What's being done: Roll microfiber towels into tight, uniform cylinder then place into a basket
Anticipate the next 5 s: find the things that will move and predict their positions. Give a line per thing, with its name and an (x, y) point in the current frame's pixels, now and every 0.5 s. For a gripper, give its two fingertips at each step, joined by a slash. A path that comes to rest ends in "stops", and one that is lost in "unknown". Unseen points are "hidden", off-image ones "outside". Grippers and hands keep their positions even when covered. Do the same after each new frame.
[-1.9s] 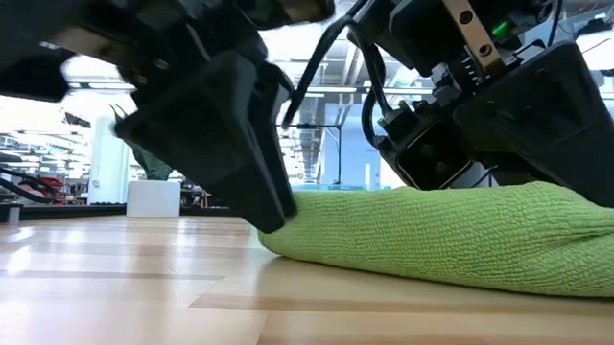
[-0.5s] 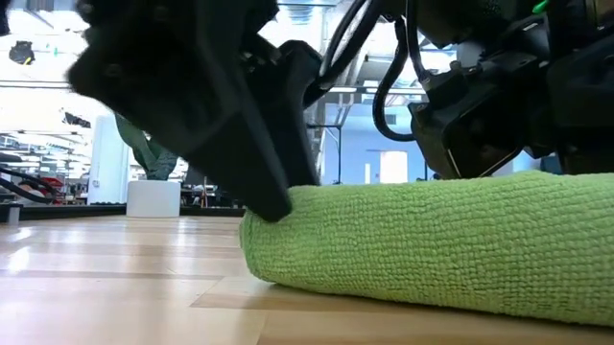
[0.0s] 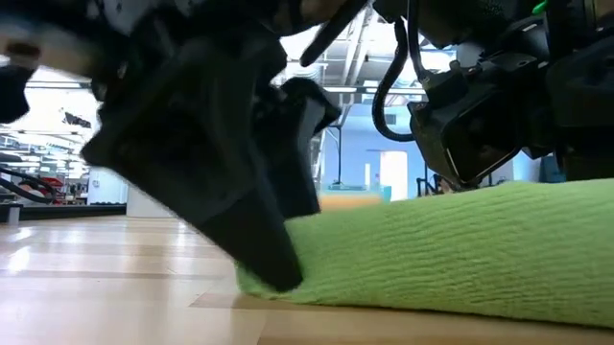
green microfiber towel: (460, 249) (432, 261) (331, 261) (299, 255) (298, 239) (307, 237) (297, 238) (288, 238) (287, 239) (285, 241) (283, 244)
robot's left gripper: (328, 248)/(303, 264) (219, 295)/(215, 296) outside outside (111, 204)/(106, 201) (113, 214)/(108, 212) (97, 234)/(93, 233) (94, 237)/(90, 237) stops
robot's right gripper: outside outside outside (549, 184)/(555, 198) (510, 247)/(518, 257) (515, 263)/(534, 292) (495, 193)/(520, 256) (564, 133)/(540, 201) outside/(467, 90) (498, 102)/(419, 123) (474, 275)/(421, 247)

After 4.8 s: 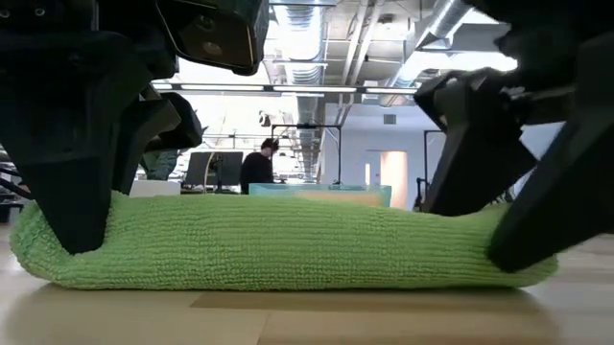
green microfiber towel: (283, 243) (284, 245) (312, 261) (302, 240) (302, 247) (300, 248) (301, 251) (334, 255) (393, 252) (403, 250) (392, 243)
robot's left gripper: (91, 236)/(86, 236) (106, 234)/(102, 234) (59, 229)/(53, 228) outside outside outside outside (178, 223)/(112, 223) (207, 235)/(185, 244) (207, 246)/(192, 249) (202, 249)/(186, 253)
robot's right gripper: (496, 257)/(422, 228) (449, 297)/(420, 273) outside outside outside outside outside outside (610, 234)/(610, 246) (612, 226)/(612, 256) (594, 216)/(589, 291)

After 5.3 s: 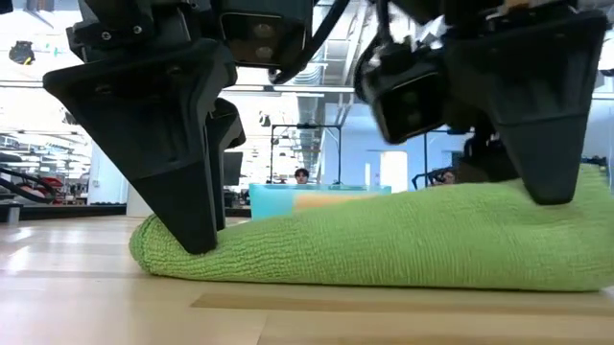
green microfiber towel: (384, 238) (365, 235) (347, 232) (330, 229) (325, 228) (323, 227) (321, 227) (321, 227) (320, 229) (316, 233) (310, 238)
robot's left gripper: (195, 252)/(181, 255) (206, 247)/(194, 248) (213, 251)/(200, 248) (193, 257)/(178, 257) (195, 256)/(176, 257) (193, 255)/(172, 257) (187, 256)/(166, 257) (183, 257)/(163, 257) (184, 256)/(164, 257) (184, 257)/(164, 257) (193, 254)/(174, 256)
robot's right gripper: (576, 194)/(559, 255) (573, 168)/(534, 194) outside/(568, 225) outside/(579, 269) (538, 235)/(531, 246) (513, 181)/(518, 188) outside/(517, 36) (504, 48)/(501, 52) (488, 173)/(484, 174) (429, 191)/(429, 192) (438, 208)/(438, 208)

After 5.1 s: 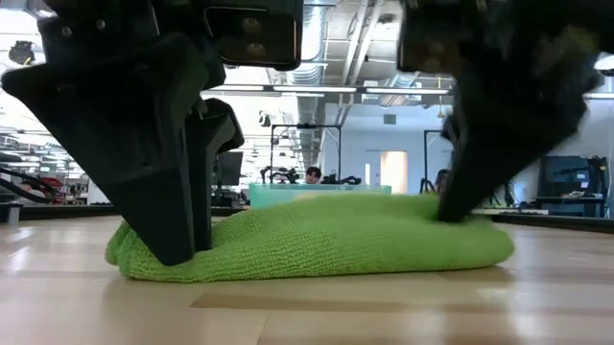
green microfiber towel: (309, 239) (321, 234) (310, 231) (304, 231) (305, 231) (308, 234) (310, 236) (314, 237) (321, 231) (335, 232) (342, 233)
robot's left gripper: (197, 253)/(179, 255) (210, 228)/(194, 235) (149, 93)/(133, 92) (238, 87)/(229, 79) (266, 113)/(252, 93) (234, 183)/(217, 183) (208, 232)/(198, 245) (207, 229)/(194, 244) (225, 187)/(212, 196) (235, 200)/(232, 207) (238, 206)/(236, 211)
robot's right gripper: (441, 220)/(441, 220) (464, 281)/(464, 281) (458, 280)/(457, 279) (449, 277)/(449, 277) (446, 275)/(445, 275) (445, 275)/(445, 275) (448, 276)/(447, 276) (453, 279)/(453, 279) stops

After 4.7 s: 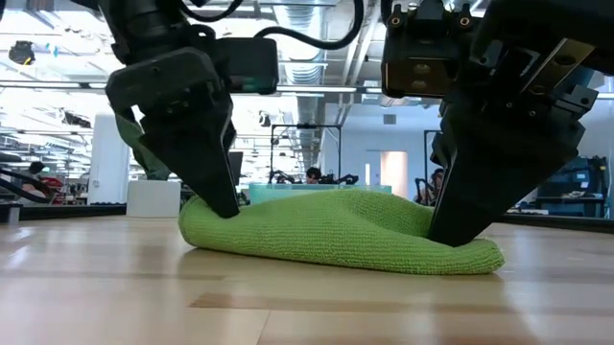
green microfiber towel: (339, 233) (343, 233) (347, 235) (363, 239) (364, 239) (345, 237) (343, 226) (342, 223) (342, 223) (342, 224) (340, 230)
robot's left gripper: (237, 206)/(233, 211) (242, 204)/(241, 209) (253, 219)/(240, 219) (250, 238)/(241, 235) (248, 234)/(247, 234) (211, 244)/(211, 243) stops
robot's right gripper: (455, 280)/(455, 280) (455, 280)/(455, 280) (464, 282)/(463, 282) (476, 278)/(474, 278) (473, 277)/(470, 276) (484, 274)/(465, 269) (548, 197)/(519, 199) (490, 65)/(471, 79) (395, 124)/(387, 143) (414, 159)/(403, 185) (424, 212)/(417, 227)

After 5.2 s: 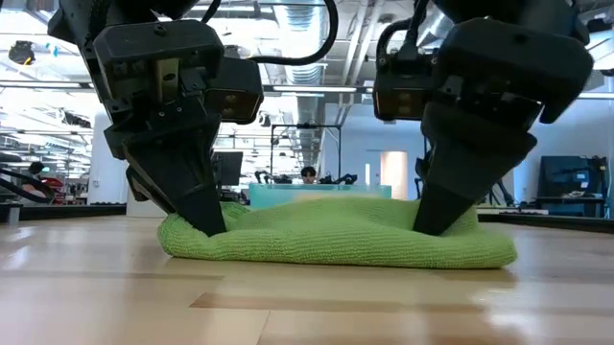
green microfiber towel: (338, 234) (337, 234) (343, 234) (352, 212) (360, 176) (351, 163) (345, 163) (332, 165) (323, 181) (320, 191) (319, 196)
robot's left gripper: (209, 243)/(210, 241) (209, 243)/(210, 242) (216, 242)/(215, 240) (227, 206)/(226, 204) (261, 167)/(261, 164) (292, 164)/(294, 162) (304, 155)/(305, 154) (298, 153)/(300, 153) (287, 174)/(288, 174) (282, 190)/(283, 191) (268, 188)/(274, 193)
robot's right gripper: (422, 249)/(417, 257) (441, 272)/(439, 276) (438, 268)/(437, 269) (448, 233)/(447, 234) (432, 184)/(431, 185) (397, 155)/(397, 155) (379, 161)/(379, 161) (357, 155)/(357, 155) (355, 177)/(355, 177) (354, 187)/(354, 187) (358, 189)/(359, 189)

